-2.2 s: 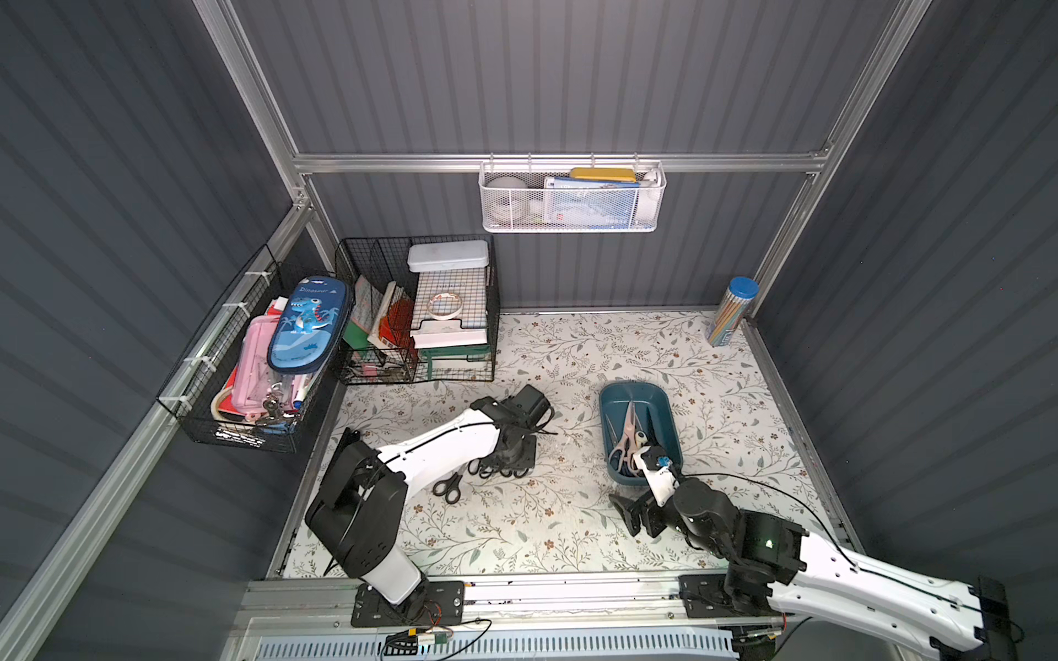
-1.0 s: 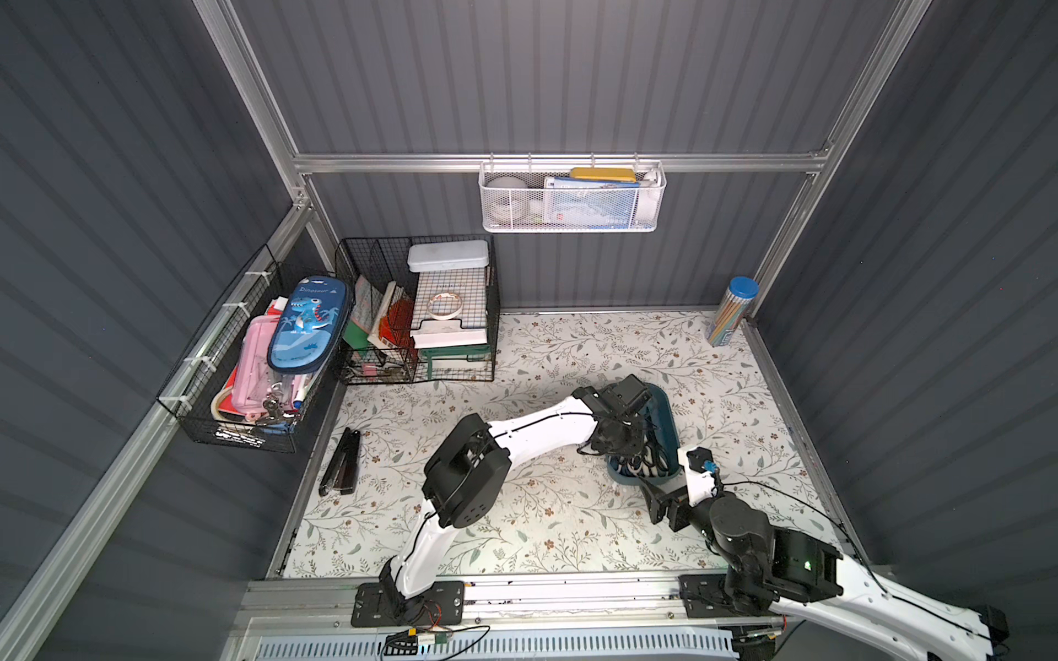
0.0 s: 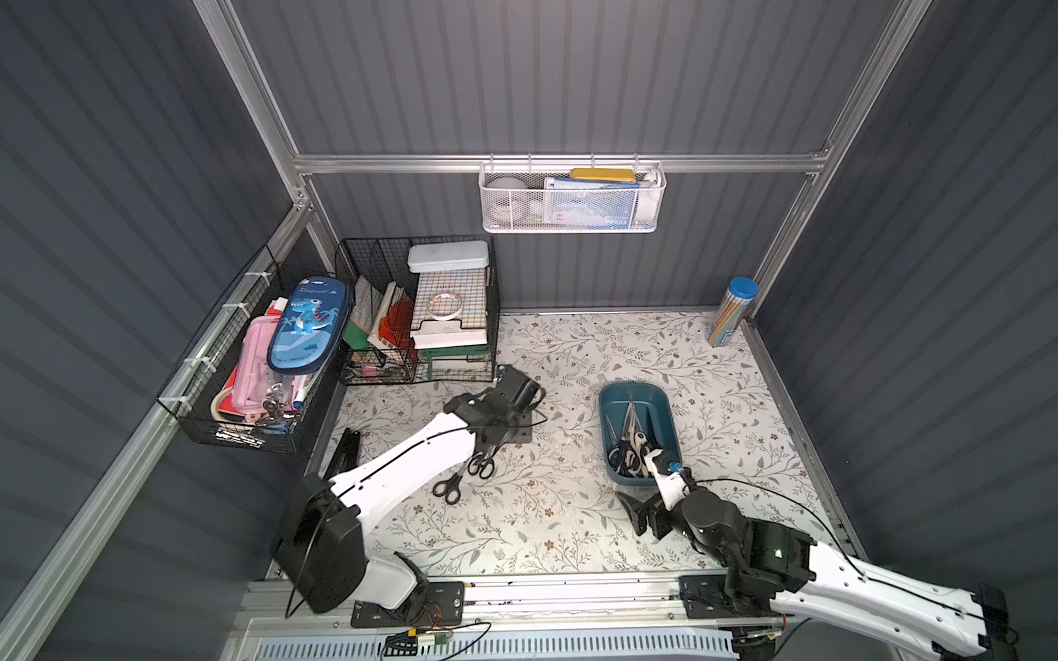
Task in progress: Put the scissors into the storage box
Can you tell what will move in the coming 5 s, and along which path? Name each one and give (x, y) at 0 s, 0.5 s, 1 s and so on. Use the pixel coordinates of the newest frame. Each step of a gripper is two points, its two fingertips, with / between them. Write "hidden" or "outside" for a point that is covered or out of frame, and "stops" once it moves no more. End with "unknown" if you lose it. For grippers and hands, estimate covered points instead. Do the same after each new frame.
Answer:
black-handled scissors: (486, 459) (486, 459) (486, 459) (486, 459) (486, 459) (484, 452) (510, 430) (579, 434) (623, 447) stops
robot's left gripper: (501, 425)/(525, 424) (466, 475)/(487, 472) (471, 468)/(490, 468) (475, 469)/(488, 469) (480, 467)/(487, 468) (478, 458)/(485, 458) (518, 426)/(525, 426) (603, 431)/(610, 432) (637, 457)/(644, 459) (637, 442)/(662, 447) (568, 395)/(598, 402)
robot's right gripper: (618, 494)/(653, 469) (580, 502)/(609, 469) (593, 501)/(622, 468) (603, 508)/(633, 476) (604, 505)/(635, 473) (606, 501)/(638, 471) (620, 479)/(658, 457) (701, 402)/(753, 416) (682, 433)/(730, 439) (667, 463)/(708, 463) (643, 474)/(678, 463)

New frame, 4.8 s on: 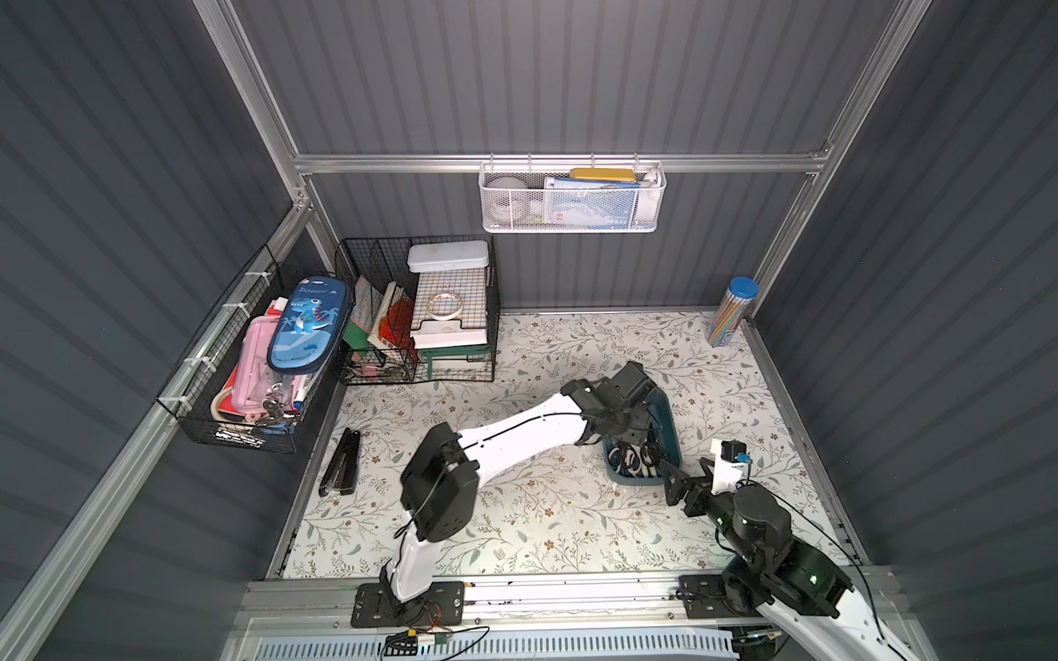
small black-handled scissors: hidden (453, 481) (453, 481) (453, 483) (460, 485) (465, 485) (466, 484) stops
robot's left gripper: (616, 420)/(644, 429) (460, 437)/(490, 435) (434, 505)/(461, 498) (435, 494)/(457, 489) (452, 491)/(460, 489) (462, 487)/(473, 485) (452, 494)/(463, 491) (455, 500)/(463, 498) (453, 491)/(463, 488) (452, 491)/(463, 488) (464, 493)/(470, 491)
robot's right gripper: (661, 463)/(699, 459) (619, 497)/(650, 472) (622, 486)/(656, 462) (621, 485)/(656, 462) (619, 485)/(654, 463) stops

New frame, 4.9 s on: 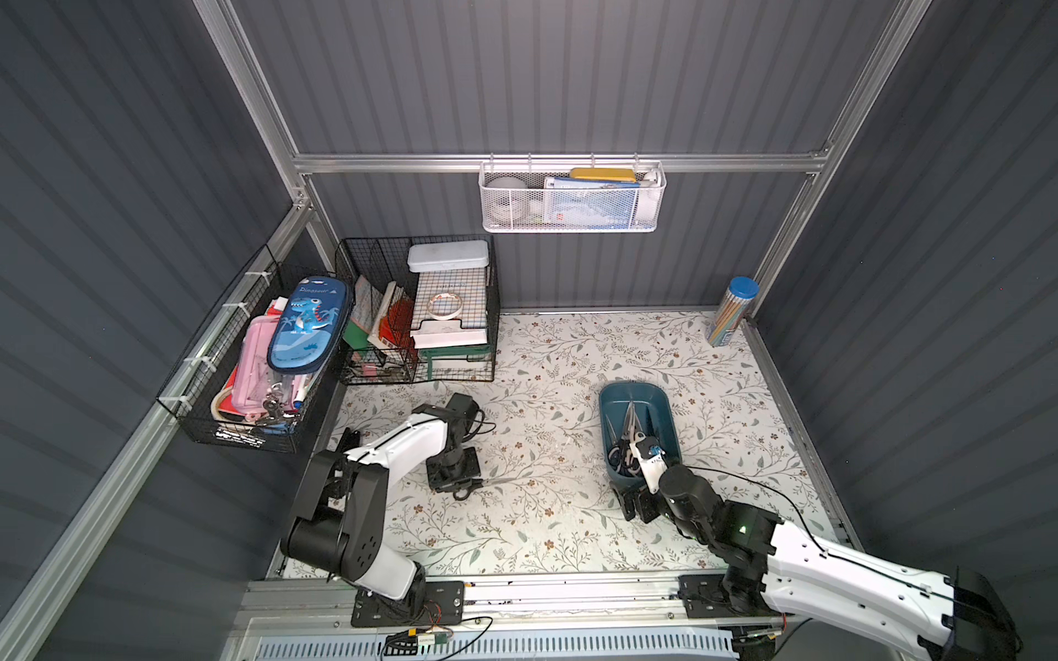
small black-handled scissors: (468, 484) (498, 491) (500, 492) (503, 489) (505, 478) (504, 468) (504, 468) (503, 466) (515, 453) (601, 430) (634, 430)
robot's left gripper: (459, 491)/(464, 489) (491, 490)/(500, 487) (485, 484)/(502, 478) (487, 487)/(502, 481) (503, 454)/(514, 452) (494, 449)/(510, 444) (495, 460)/(509, 456) (497, 457)/(505, 455) (503, 446)/(509, 445) (609, 399)/(615, 399) (635, 421)/(643, 421)
robot's right gripper: (611, 484)/(647, 462) (610, 484)/(647, 462) (610, 483)/(647, 461) (610, 483)/(646, 461) (611, 480)/(648, 460) (610, 482)/(647, 461) (610, 482)/(647, 461) (610, 482)/(647, 461) (617, 475)/(655, 455) (654, 448)/(700, 443) (700, 418)/(752, 428)

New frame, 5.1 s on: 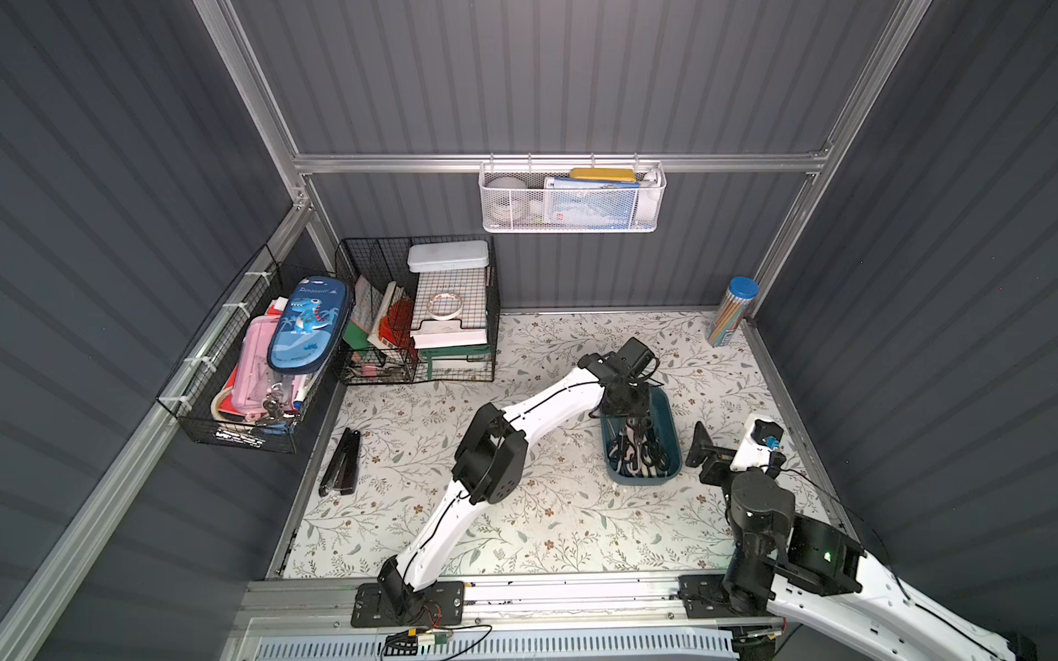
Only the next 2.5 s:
robot's left gripper: (636, 414)/(649, 413) (524, 391)/(567, 393) (400, 438)/(444, 436) (416, 429)/(457, 427) (419, 405)/(458, 403) unknown
robot's right gripper: (697, 423)/(749, 432) (695, 423)/(748, 430) (691, 407)/(737, 416) (683, 401)/(724, 407) (684, 383)/(724, 391) unknown

